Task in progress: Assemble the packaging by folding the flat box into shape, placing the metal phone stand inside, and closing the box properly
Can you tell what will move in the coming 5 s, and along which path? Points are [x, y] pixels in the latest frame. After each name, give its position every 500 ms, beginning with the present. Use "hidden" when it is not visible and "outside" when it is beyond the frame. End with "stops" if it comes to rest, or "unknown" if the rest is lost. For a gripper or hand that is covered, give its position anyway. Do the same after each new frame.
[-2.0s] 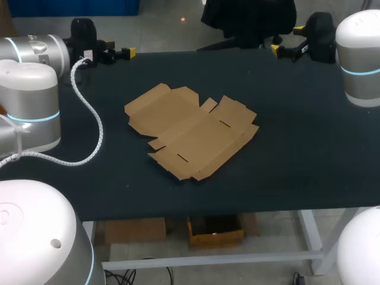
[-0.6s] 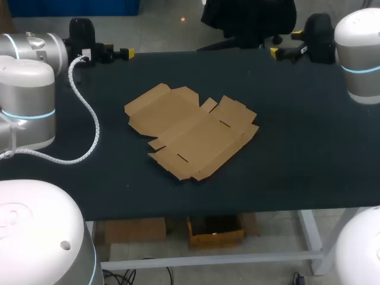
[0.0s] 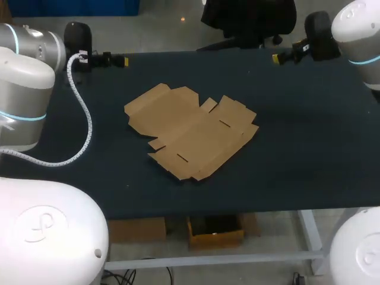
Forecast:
robot's left gripper: [113, 61] [113, 71] [110, 77] [111, 76] [109, 87] [111, 95] [115, 100] [114, 102] [112, 103] stops
robot's right gripper: [288, 52] [288, 60] [289, 66] [289, 66] [284, 70] [277, 76] [268, 87] [261, 97] [254, 101] [249, 105] [244, 109]

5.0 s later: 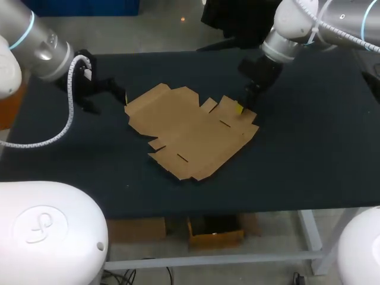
brown cardboard box: [190, 131] [191, 131] [194, 129] [198, 124] [197, 119] [198, 121] [198, 122] [200, 125] [200, 130] stops
robot's left gripper: [110, 104] [110, 106] [111, 106] [112, 106] [112, 107] [113, 108] stops
robot's right gripper: [244, 109] [242, 109] [248, 110] [253, 115] [253, 117] [254, 117] [253, 123] [257, 130] [258, 135] [261, 126] [253, 128]

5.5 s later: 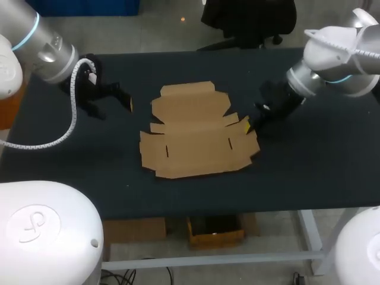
brown cardboard box: [197, 132] [201, 136] [203, 138] [203, 139] stops
robot's left gripper: [115, 110] [118, 110] [119, 111] [119, 111] [118, 112] [118, 111] [119, 108] [119, 111] [116, 119] [118, 120] [126, 124]
robot's right gripper: [250, 131] [255, 134] [258, 138] [258, 140] [258, 142] [260, 140] [278, 119] [287, 106] [280, 107] [279, 109] [270, 114]

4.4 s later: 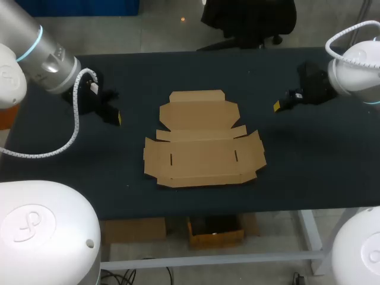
robot's left gripper: [116, 119] [124, 122] [133, 124] [134, 122] [139, 120] [144, 123] [145, 125] [147, 131] [150, 133] stops
robot's right gripper: [280, 108] [271, 112] [273, 124] [272, 129] [268, 126] [262, 126] [261, 127] [256, 128] [253, 128] [252, 130] [251, 130]

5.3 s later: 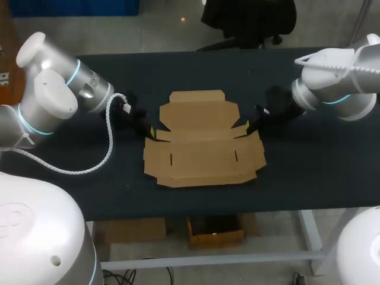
robot's left gripper: [150, 134] [151, 133] [152, 133] [154, 133] [155, 133] [156, 134] [159, 133] [159, 132] [159, 131] [162, 132] [164, 131]
robot's right gripper: [249, 129] [249, 131] [248, 131] [247, 130] [246, 131] [246, 131] [246, 131] [244, 130] [242, 129] stops

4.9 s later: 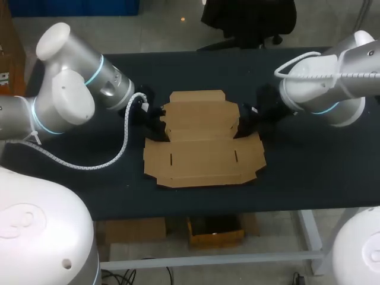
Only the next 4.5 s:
robot's left gripper: [164, 131] [166, 131] [168, 131] [171, 131] [173, 132] [175, 133] [173, 131] [165, 126] [157, 122] [148, 119]
robot's right gripper: [241, 128] [236, 127] [234, 128] [231, 129] [230, 131] [228, 133] [229, 131] [241, 128] [248, 126] [256, 126]

